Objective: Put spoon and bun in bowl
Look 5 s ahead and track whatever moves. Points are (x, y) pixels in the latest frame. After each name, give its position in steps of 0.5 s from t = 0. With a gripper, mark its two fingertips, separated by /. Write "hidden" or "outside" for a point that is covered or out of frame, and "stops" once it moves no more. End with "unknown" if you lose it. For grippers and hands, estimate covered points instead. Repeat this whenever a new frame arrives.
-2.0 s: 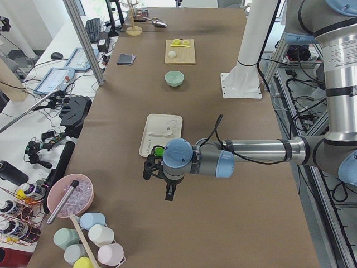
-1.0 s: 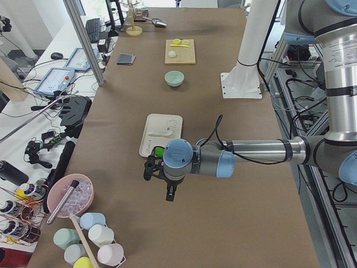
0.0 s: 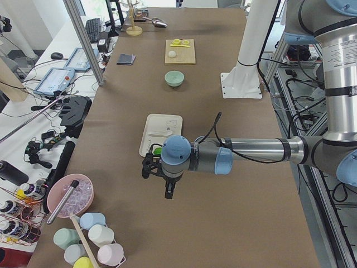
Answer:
white spoon: (162, 133) (162, 133) hidden hidden (162, 133) (162, 133) (162, 133) (162, 133) (164, 105) (167, 90) (171, 76)
left gripper: (168, 199)/(168, 197) (168, 195)/(169, 193) (160, 175)/(160, 173) (154, 154)/(154, 152) (151, 134)/(151, 132) (152, 133)/(153, 131) (154, 132)/(154, 130) (156, 132)/(156, 129) (157, 106)/(157, 104) (162, 92)/(162, 90) (167, 78)/(167, 76)
right gripper: (177, 7)/(180, 7) (178, 8)/(180, 7) (178, 9)/(180, 9) (178, 15)/(179, 14) (176, 24)/(177, 23) (176, 29)/(178, 28) (177, 33)/(178, 32) (178, 37)/(179, 36) (176, 41)/(177, 40) (174, 46)/(175, 44) (172, 51)/(173, 48)

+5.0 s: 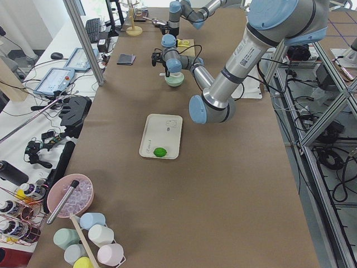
white round bun: hidden hidden hidden hidden (170, 58) (174, 68) (176, 72) (176, 75) (176, 77) stops
left gripper: (167, 77)/(167, 75) (167, 77)/(167, 75) (167, 78)/(167, 75) (165, 87)/(165, 85) (159, 106)/(160, 104) (156, 119)/(157, 117) (155, 130)/(155, 128) (154, 140)/(155, 138) (153, 151)/(154, 148) (158, 167)/(159, 164) (166, 186)/(167, 184)
right gripper: (172, 51)/(173, 49) (172, 53)/(173, 50) (172, 54)/(172, 52) (171, 56)/(172, 54) (171, 59)/(172, 57) (175, 69)/(176, 66) (176, 64)/(176, 61) (174, 52)/(175, 50) (172, 41)/(173, 39) (174, 29)/(175, 27) (177, 16)/(178, 15)

